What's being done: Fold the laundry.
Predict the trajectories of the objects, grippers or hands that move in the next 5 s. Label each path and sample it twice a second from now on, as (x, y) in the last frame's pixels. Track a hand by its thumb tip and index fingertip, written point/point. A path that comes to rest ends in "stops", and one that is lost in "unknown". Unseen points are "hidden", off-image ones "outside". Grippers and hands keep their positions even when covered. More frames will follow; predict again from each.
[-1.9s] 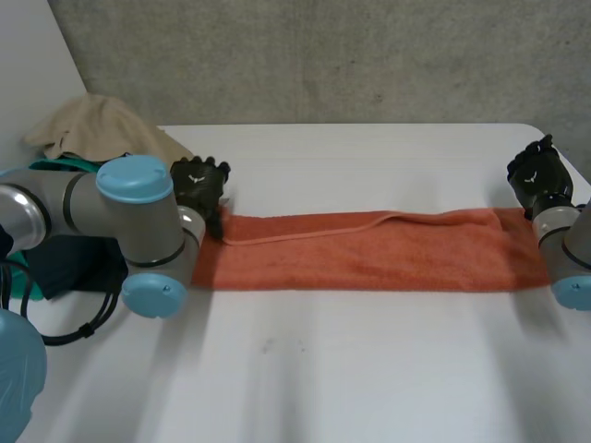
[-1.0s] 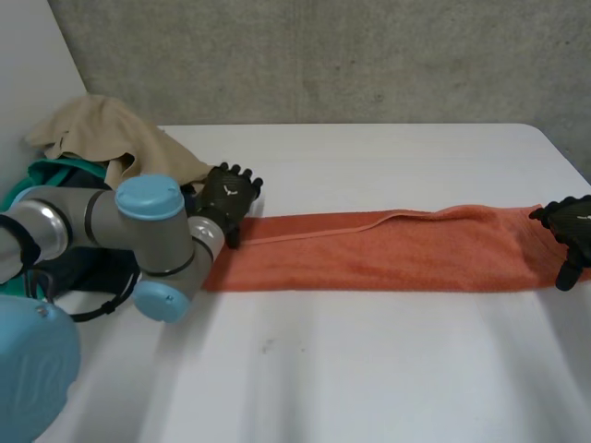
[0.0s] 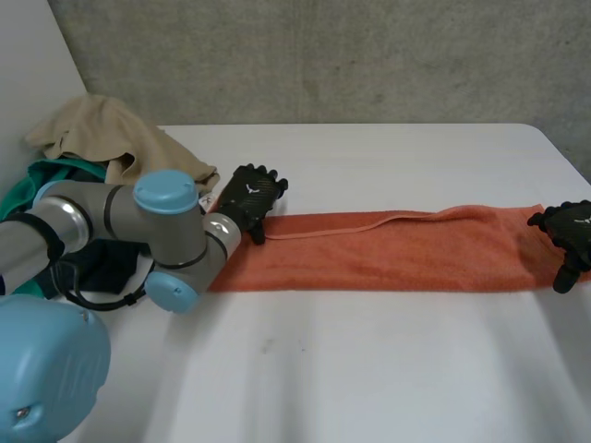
orange towel: (386, 250) (384, 250) (385, 249) (392, 246) (392, 248) (372, 259) (356, 259) (330, 259) (330, 259) (328, 258) (320, 256)
left robot hand: (260, 242)/(284, 185) (247, 233)/(268, 170) (233, 225)/(250, 157) (212, 226)/(231, 151) (208, 227)/(230, 145) (262, 230)/(287, 142) (266, 228)/(292, 137) (263, 231)/(277, 146) (302, 292)/(309, 220) (304, 255)/(340, 173) (303, 258)/(340, 175)
right robot hand: (561, 290)/(529, 221) (576, 294)/(547, 229) (570, 289)/(542, 227) (480, 245)/(447, 192) (410, 221)/(373, 169) (425, 261)/(390, 189) (431, 243)/(406, 192) (355, 262)/(329, 181) (367, 301)/(351, 234) (394, 317)/(392, 245) (357, 317)/(356, 250)

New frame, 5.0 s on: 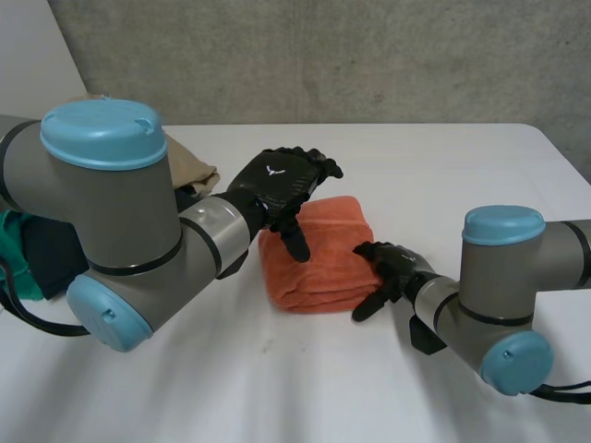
orange towel: (320, 256) (322, 256) (438, 212) (510, 186) (519, 187) (532, 188) (545, 189) stops
khaki shorts: (120, 148) (120, 148) (120, 148) (120, 148) (120, 148) (120, 148) (120, 148) (121, 148) (123, 149) (157, 164) (323, 234)
green towel: (46, 221) (46, 221) (46, 221) (46, 221) (46, 221) (46, 221) (46, 221) (46, 221) (46, 221) (61, 226) (135, 246)
left robot hand: (303, 258)/(340, 175) (304, 260)/(342, 176) (338, 242)/(383, 150) (369, 238)/(419, 140) (384, 248)/(436, 146) (384, 248)/(437, 146) (383, 249)/(438, 145) (282, 216)/(321, 139) (181, 183)/(205, 134) (128, 163)/(143, 128) (272, 193)/(301, 120)
right robot hand: (357, 317)/(356, 250) (355, 296)/(351, 243) (483, 222)/(484, 186) (563, 184)/(568, 158) (569, 193)/(574, 166) outside outside outside outside (476, 276)/(425, 202) (495, 261)/(460, 182)

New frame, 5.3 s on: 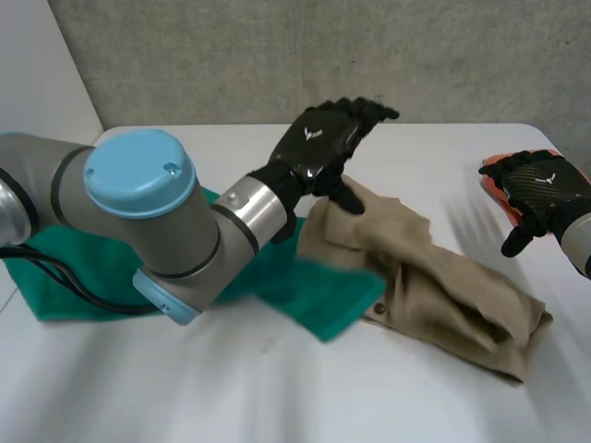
khaki shorts: (423, 277) (423, 288) (421, 279) (412, 281) (397, 281) (375, 271) (353, 262) (242, 148) (278, 229) (293, 258) (326, 240)
green towel: (180, 258) (175, 254) (175, 252) (117, 230) (74, 214) stops
left robot hand: (358, 210)/(396, 115) (251, 258)/(283, 179) (250, 276)/(273, 234) (174, 215)/(185, 153) (138, 172)/(141, 95) (188, 188)/(193, 119) (239, 204)/(244, 143) (315, 139)/(333, 80) (366, 185)/(395, 111) (234, 204)/(246, 165) (206, 240)/(223, 191)
right robot hand: (507, 253)/(481, 171) (463, 277)/(413, 200) (435, 248)/(404, 206) (431, 266)/(402, 230) (442, 287)/(409, 243) (465, 293)/(428, 233) (488, 300)/(446, 223) (492, 287)/(457, 203) (487, 286)/(455, 203) (428, 272)/(407, 224) (440, 223)/(424, 167)

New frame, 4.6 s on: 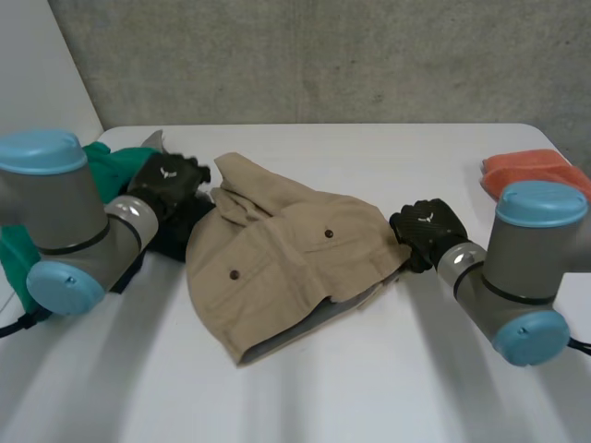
khaki shorts: (292, 258) (334, 236) (351, 227) (349, 223) (317, 137) (306, 205) (304, 280) (305, 291) (311, 295) (328, 305) (338, 306)
left robot hand: (199, 205)/(207, 175) (208, 248)/(227, 195) (237, 261)/(260, 211) (244, 256)/(265, 220) (204, 84)/(221, 55) (216, 80)/(228, 27) (223, 163)/(239, 85) (217, 315)/(241, 248) (231, 424)/(251, 391) (243, 434)/(258, 405) (238, 389)/(255, 353)
right robot hand: (414, 268)/(395, 229) (447, 212)/(432, 152) (438, 284)/(418, 207) (416, 307)/(398, 255) (467, 120)/(446, 71) (447, 118)/(433, 56) (436, 200)/(409, 130) (458, 289)/(412, 232) (472, 322)/(437, 284) (504, 346)/(466, 305) (523, 351)/(481, 300)

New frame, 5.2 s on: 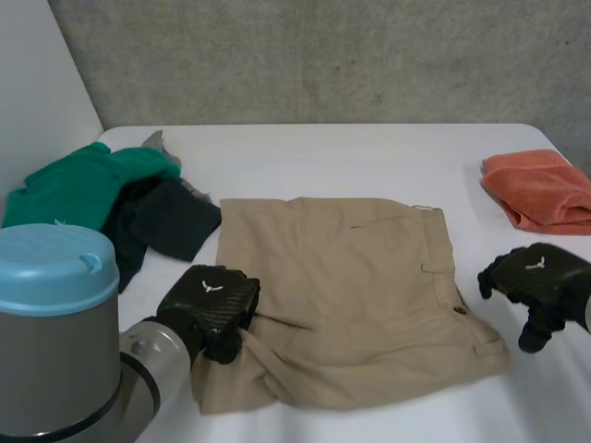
khaki shorts: (340, 305) (340, 295) (337, 234) (336, 234) (334, 235) (344, 236) (353, 237) (362, 238) (352, 243) (342, 248) (340, 249)
left robot hand: (231, 355)/(251, 314) (226, 336)/(248, 293) (231, 183)/(240, 143) (236, 225)/(248, 185) (242, 268)/(257, 226) (235, 267)/(251, 218) (227, 266)/(244, 211) (220, 266)/(238, 203) (264, 235)/(281, 172) (308, 205)/(324, 140) (316, 223)/(345, 149)
right robot hand: (526, 348)/(484, 291) (496, 325)/(466, 286) (446, 203)/(424, 164) (442, 223)/(424, 182) (438, 243)/(424, 199) (460, 241)/(445, 199) (483, 240)/(467, 198) (506, 238)/(489, 197) (455, 228)/(437, 169) (404, 217)/(385, 140) (390, 247)/(363, 167)

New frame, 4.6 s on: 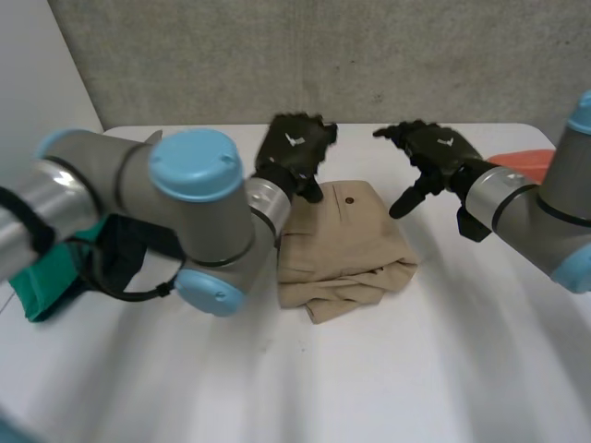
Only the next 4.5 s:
khaki shorts: (340, 249) (340, 249) (340, 249) (339, 249) (370, 200) (477, 144) (552, 163) (552, 170) stops
green towel: (74, 214) (74, 214) (74, 214) (74, 214) (74, 214) (74, 214) (74, 214) (74, 214) (74, 214) (102, 162)
black garment: (137, 233) (137, 233) (137, 233) (137, 233) (137, 233) (137, 233) (137, 233) (137, 233) (137, 233) (156, 195)
left robot hand: (317, 198)/(332, 134) (316, 229)/(348, 153) (314, 259)/(363, 172) (310, 270)/(363, 179) (309, 251)/(363, 156) (337, 234)/(395, 127) (375, 248)/(443, 133) (394, 251)/(472, 127) (214, 203)/(261, 110) (112, 111)/(127, 55)
right robot hand: (394, 215)/(375, 134) (389, 255)/(360, 175) (383, 294)/(344, 217) (375, 300)/(337, 232) (400, 207)/(378, 158) (452, 120)/(443, 74) outside outside (470, 215)/(431, 133) (468, 245)/(430, 164)

